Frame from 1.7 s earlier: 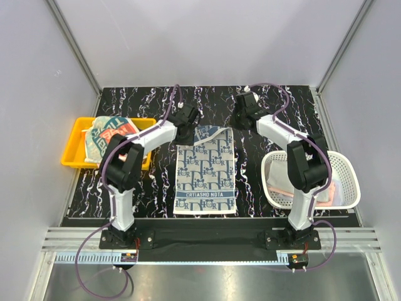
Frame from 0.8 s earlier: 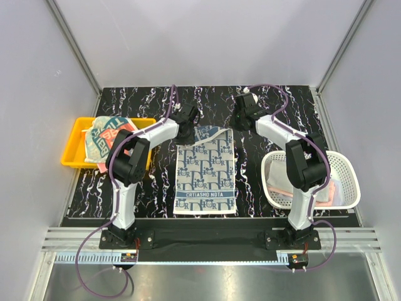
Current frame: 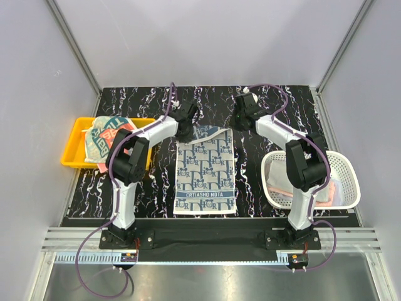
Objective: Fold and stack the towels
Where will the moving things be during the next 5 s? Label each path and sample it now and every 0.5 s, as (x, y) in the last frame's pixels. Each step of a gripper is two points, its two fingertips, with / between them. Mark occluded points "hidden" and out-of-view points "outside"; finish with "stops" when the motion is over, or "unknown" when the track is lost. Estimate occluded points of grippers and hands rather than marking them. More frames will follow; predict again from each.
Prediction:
blue patterned towel: (206, 171) (205, 172) (205, 177) (205, 181) (206, 184) (206, 185) stops
robot's left gripper: (187, 141)/(187, 141) (180, 131)/(181, 131) (175, 154)/(175, 154) (178, 173)/(178, 173) (177, 174)/(178, 174) (177, 182)/(177, 182) (176, 187)/(177, 187) (176, 196)/(177, 196) (176, 204)/(176, 204) (169, 207)/(174, 207) (175, 175)/(182, 174)
robot's right gripper: (230, 126)/(230, 126) (233, 127)/(233, 127) (232, 150)/(232, 150) (236, 165)/(236, 165) (239, 172)/(239, 172) (238, 183)/(238, 183) (238, 189)/(238, 189) (238, 196)/(238, 196) (236, 204)/(236, 204) (234, 207)/(240, 209) (231, 171)/(240, 174)

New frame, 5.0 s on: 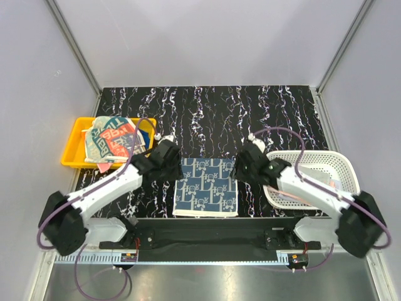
blue patterned towel: (206, 187) (206, 186) (207, 185) (207, 184) (207, 183) (206, 183) (206, 181) (207, 179) (207, 177) (208, 172) (208, 165)
robot's left gripper: (175, 176)/(182, 175) (177, 165)/(183, 164) (175, 164)/(183, 164) (174, 159)/(183, 158) (175, 159)/(181, 158) (176, 158)/(181, 158) (176, 157)/(182, 157) (176, 156)/(182, 155) (176, 153)/(180, 153) (181, 148)/(181, 148) (182, 137)/(182, 137)
robot's right gripper: (230, 175)/(239, 177) (232, 161)/(240, 163) (233, 159)/(239, 160) (233, 155)/(235, 155) (234, 154)/(237, 155) (229, 152)/(235, 153) (229, 154)/(234, 154) (231, 152)/(232, 152) (231, 150)/(232, 150) (233, 147)/(233, 147) (233, 137)/(233, 138)

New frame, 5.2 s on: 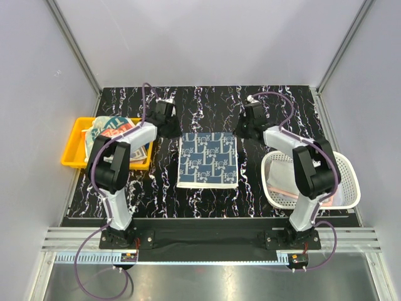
blue patterned towel: (208, 161) (209, 166) (209, 172) (209, 175) (210, 176) (210, 176) (209, 177) (209, 177) (210, 177) (212, 178) (214, 179)
robot's left gripper: (181, 135)/(181, 135) (181, 145)/(181, 145) (180, 156)/(180, 156) (180, 167)/(180, 167) (179, 173)/(179, 173) (174, 172)/(179, 172) (182, 175)/(185, 175) (182, 181)/(184, 180) (181, 180)/(184, 180) (179, 181)/(183, 181) (177, 183)/(184, 182)
robot's right gripper: (235, 133)/(235, 133) (238, 146)/(238, 146) (237, 161)/(237, 161) (239, 170)/(239, 170) (238, 179)/(238, 179) (238, 176)/(244, 178) (236, 180)/(241, 181) (233, 187)/(239, 189) (230, 177)/(243, 180) (230, 178)/(237, 179) (238, 180)/(238, 180)

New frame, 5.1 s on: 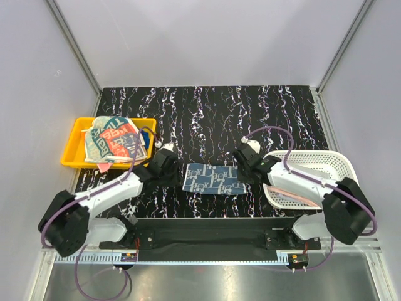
blue patterned towel: (214, 179) (230, 178) (252, 172) (264, 167) (279, 163) (289, 161) stops
robot's left gripper: (176, 182)/(183, 181) (176, 168)/(184, 168) (179, 170)/(187, 171) (183, 171)/(191, 173) (185, 174)/(192, 176) (185, 176)/(192, 179) (184, 177)/(192, 179) (205, 150)/(216, 151) (244, 131)/(258, 131) (266, 146)/(277, 146) (265, 146)/(274, 145)
robot's right gripper: (240, 179)/(240, 179) (253, 173)/(253, 173) (276, 169)/(276, 169) (292, 167)/(293, 167) (309, 170)/(309, 170) (315, 172)/(316, 173) (313, 171)/(321, 178) (308, 155)/(323, 174) (299, 157)/(313, 175) (299, 157)/(313, 175) (299, 160)/(312, 178)

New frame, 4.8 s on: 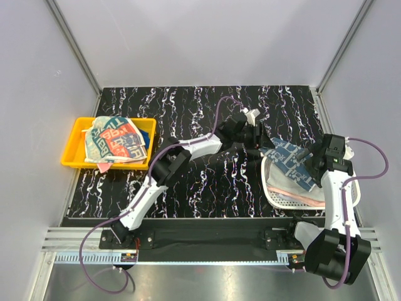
robot's left gripper: (265, 148)/(275, 147) (262, 147)/(271, 146) (260, 146)/(269, 146) (261, 144)/(266, 144) (263, 141)/(264, 141) (258, 137)/(270, 138) (261, 146)/(274, 145) (266, 150)/(273, 149) (270, 147)/(271, 147) (269, 152)/(270, 152) (271, 156)/(272, 156)
robot's right gripper: (299, 159)/(312, 178) (303, 163)/(315, 181) (304, 171)/(314, 189) (309, 173)/(312, 178) (312, 172)/(313, 174) (312, 172)/(313, 174) (312, 174)/(313, 175) (312, 173)/(313, 175) (313, 172)/(314, 173) (319, 169)/(320, 170) (319, 174)/(320, 175)

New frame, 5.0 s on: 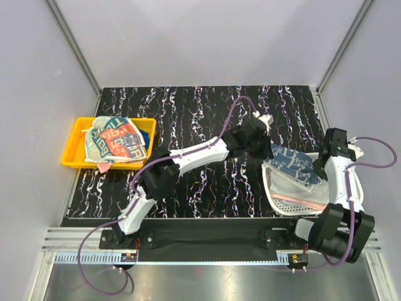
blue patterned towel: (293, 166) (291, 166) (288, 166) (283, 164) (277, 162) (274, 160) (272, 160) (272, 161) (275, 161) stops
robot's left gripper: (271, 156)/(272, 156) (268, 155)/(269, 155) (265, 155)/(267, 156) (259, 150)/(260, 151) (252, 150)/(253, 150) (249, 146)/(251, 147) (248, 149)/(250, 149) (244, 149)/(253, 150) (268, 144)/(284, 156) (278, 163)/(293, 179) (283, 167)/(297, 185)
robot's right gripper: (319, 174)/(320, 175) (314, 175)/(315, 176) (310, 166)/(320, 180) (306, 160)/(319, 175) (296, 155)/(309, 171) (290, 154)/(302, 169) (290, 154)/(295, 163) (295, 160)/(296, 161) (298, 162)/(299, 163) stops

